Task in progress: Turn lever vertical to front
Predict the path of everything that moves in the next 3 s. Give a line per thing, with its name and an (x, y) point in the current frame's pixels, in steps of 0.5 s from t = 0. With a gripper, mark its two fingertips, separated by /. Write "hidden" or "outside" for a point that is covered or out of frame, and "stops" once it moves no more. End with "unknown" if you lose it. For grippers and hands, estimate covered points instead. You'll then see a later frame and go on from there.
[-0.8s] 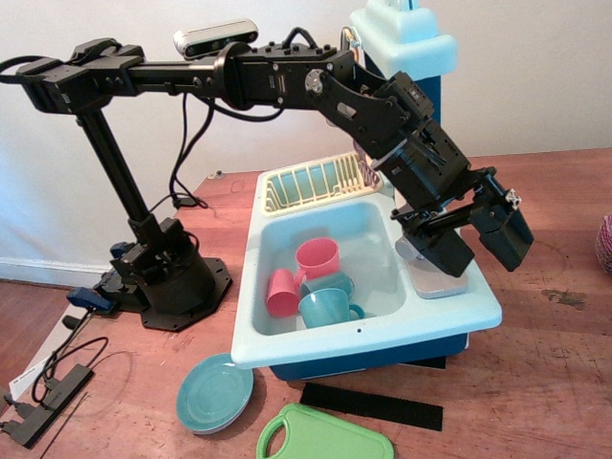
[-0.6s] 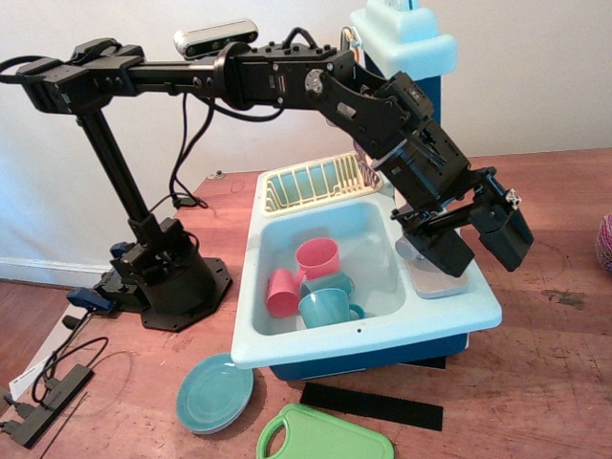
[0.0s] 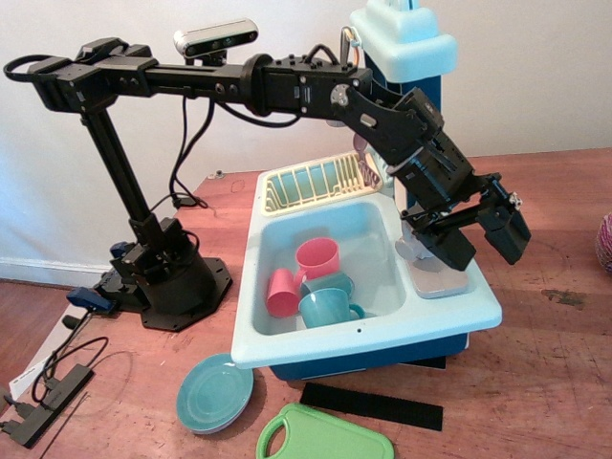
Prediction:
black robot gripper: (465, 267)/(514, 260) (456, 240)/(501, 231) (427, 234)/(468, 229) (399, 228)/(434, 227) (397, 235)/(430, 236) (354, 250)/(383, 254) (278, 242)/(301, 243)

